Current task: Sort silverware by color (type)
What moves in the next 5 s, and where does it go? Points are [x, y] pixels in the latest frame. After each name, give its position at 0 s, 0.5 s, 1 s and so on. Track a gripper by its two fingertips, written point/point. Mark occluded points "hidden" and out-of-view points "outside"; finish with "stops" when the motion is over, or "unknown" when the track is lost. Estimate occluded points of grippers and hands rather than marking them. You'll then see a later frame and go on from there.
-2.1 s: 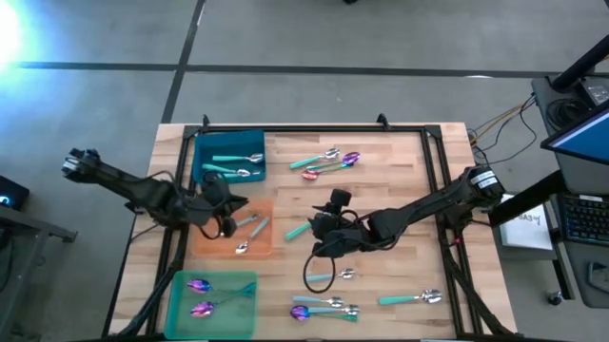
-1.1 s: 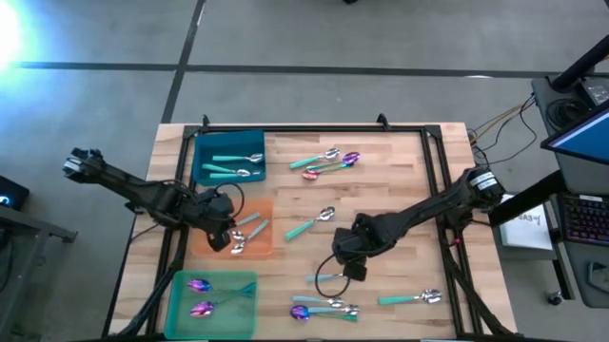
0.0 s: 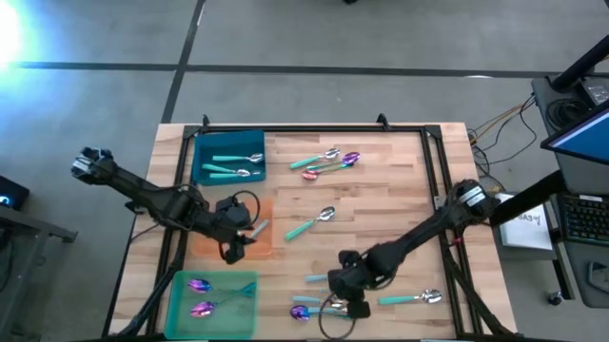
iridescent purple spoon: [324, 314] [324, 314] [324, 314] [322, 312] [318, 299] [313, 278] [307, 258] [303, 253] [302, 253] [299, 252] [281, 251]
robot's left gripper: [253, 231]/[255, 241] [256, 249]/[256, 261] [253, 260]/[252, 272] [252, 261]/[251, 273] [255, 264]/[254, 276] [268, 262]/[268, 275] [292, 261]/[294, 274] [288, 246]/[294, 258] [288, 245]/[293, 255] [289, 249]/[290, 250] [280, 239]/[280, 239]
robot's right gripper: [343, 296]/[342, 290] [336, 320]/[335, 315] [330, 321]/[329, 315] [327, 313]/[326, 308] [329, 315]/[329, 315] [320, 300]/[320, 300] [309, 251]/[309, 251] [304, 253]/[304, 252] stops

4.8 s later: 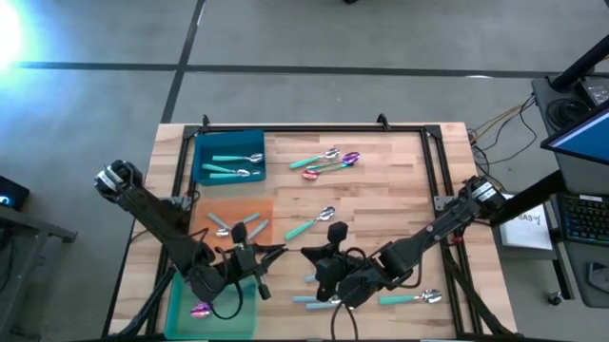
iridescent purple spoon: [297, 251] [257, 252] [210, 303] [208, 298] [206, 295] [211, 301] [216, 307] [220, 313] stops
robot's left gripper: [286, 246]/[286, 246] [262, 247]/[262, 248] [214, 293]/[214, 293] [191, 283]/[191, 284] [191, 283]/[192, 287] [189, 297]/[189, 301] [235, 270]/[235, 280] [256, 243]/[259, 253] [252, 235]/[255, 243] [249, 232]/[252, 240] [248, 231]/[251, 239]
robot's right gripper: [302, 250]/[302, 249] [301, 252]/[301, 251] [299, 266]/[299, 265] [299, 265]/[299, 264] [299, 264]/[299, 264] [299, 264]/[299, 263] [315, 253]/[315, 252] [329, 243]/[329, 243] [318, 229]/[319, 226] [311, 228]/[310, 221] [310, 225]/[310, 222]

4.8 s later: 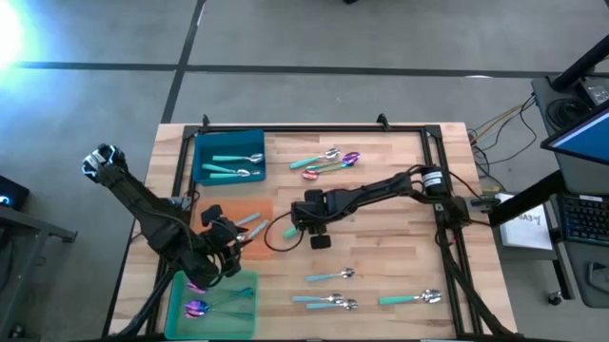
green-handled spoon: [310, 223] [312, 223] [298, 202] [288, 206] [279, 209] [269, 212] [267, 212] [268, 211] [266, 213] [261, 208] [238, 189]
robot's left gripper: [248, 231]/[251, 239] [248, 236]/[251, 244] [260, 231]/[265, 238] [252, 214]/[258, 220] [252, 212]/[258, 218] [252, 210]/[258, 216] [253, 207]/[259, 212] [255, 208]/[258, 211] [253, 204]/[260, 211] [256, 207]/[257, 208] [247, 189]/[248, 190]
robot's right gripper: [310, 225]/[309, 219] [312, 223]/[312, 222] [301, 203]/[301, 201] [271, 205]/[271, 203] [269, 214]/[269, 213] [268, 211]/[268, 210] [266, 215]/[267, 213] [266, 218]/[266, 217] [266, 220]/[266, 218] [265, 219]/[265, 218] [269, 215]/[270, 202]

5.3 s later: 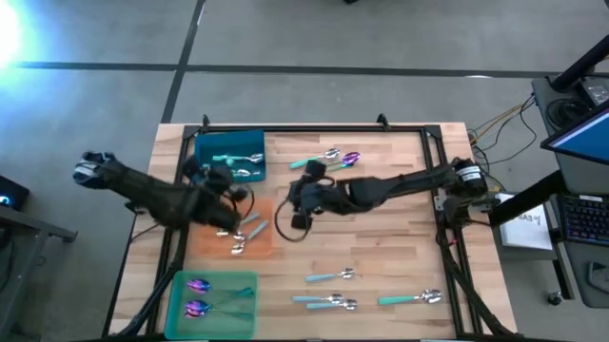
green-handled spoon: [217, 168] hidden [234, 165] stops
small blue-handled spoon: [330, 276] [330, 276] [330, 276] [330, 276] [330, 276] [330, 276] [330, 276] [330, 275] [322, 261] [300, 227] [277, 199]
robot's left gripper: [230, 159]/[232, 160] [233, 156]/[235, 157] [233, 160]/[235, 163] [256, 165]/[260, 173] [276, 217]/[275, 226] [263, 251]/[264, 263] [263, 256]/[263, 269] [264, 257]/[264, 270] [272, 263]/[273, 275] [268, 232]/[274, 243] [259, 208]/[268, 216]
robot's right gripper: [286, 197]/[289, 186] [336, 182]/[339, 174] [349, 210]/[352, 202] [338, 232]/[339, 225] [331, 262]/[331, 254] [328, 275]/[328, 268] [329, 282]/[329, 275] [331, 276]/[331, 273] [327, 263]/[327, 262] [307, 217]/[307, 216] [277, 199]/[278, 198]

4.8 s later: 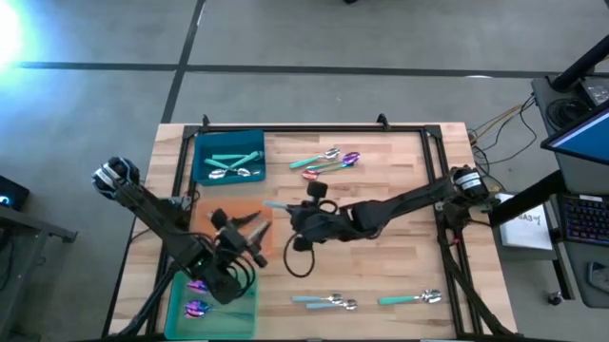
small blue-handled spoon: [287, 207] [275, 201] [272, 204] [270, 205] [262, 200] hidden hidden hidden [240, 235] stops
robot's left gripper: [262, 213]/[271, 223] [259, 206]/[269, 214] [257, 191]/[268, 199] [265, 196]/[266, 197] [262, 188]/[263, 189] [246, 198]/[247, 199] [232, 221]/[232, 224] [247, 224]/[247, 231] [264, 227]/[264, 238] [265, 225]/[266, 236] [266, 217]/[268, 228]
robot's right gripper: [288, 207]/[288, 206] [273, 198]/[273, 198] [271, 205]/[272, 204] [271, 205]/[271, 205] [270, 207]/[272, 201] [301, 211]/[304, 203] [330, 247]/[332, 241] [341, 221]/[343, 215] [339, 186]/[339, 180] [341, 164]/[341, 160] [338, 166]/[338, 160]

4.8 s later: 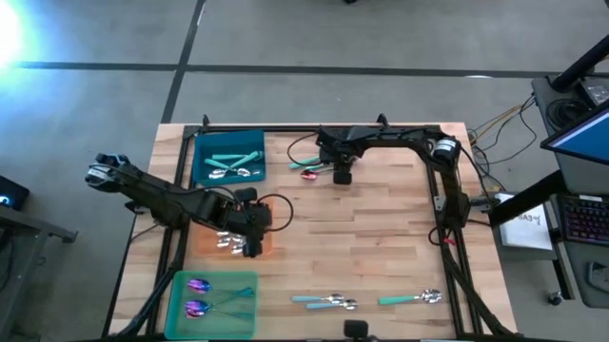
iridescent purple spoon: [334, 162] [334, 162] [334, 162] [334, 162] [335, 163] [337, 163] [338, 163] [311, 176] [285, 192] [279, 197] [278, 197]
robot's left gripper: [266, 219]/[268, 230] [266, 217]/[267, 228] [266, 216]/[267, 227] [266, 215]/[268, 226] [266, 215]/[267, 226] [266, 215]/[267, 226] [270, 216]/[271, 227] [270, 212]/[272, 223] [263, 184]/[268, 193] [270, 190]/[273, 201] [273, 195]/[274, 196]
robot's right gripper: [339, 166]/[340, 161] [337, 165]/[337, 160] [337, 164]/[336, 159] [334, 161]/[334, 156] [333, 162]/[334, 157] [335, 165]/[335, 162] [338, 164]/[338, 164] [327, 169]/[327, 169] [282, 192]/[282, 192] [279, 195]/[279, 195] [278, 196]/[278, 196]

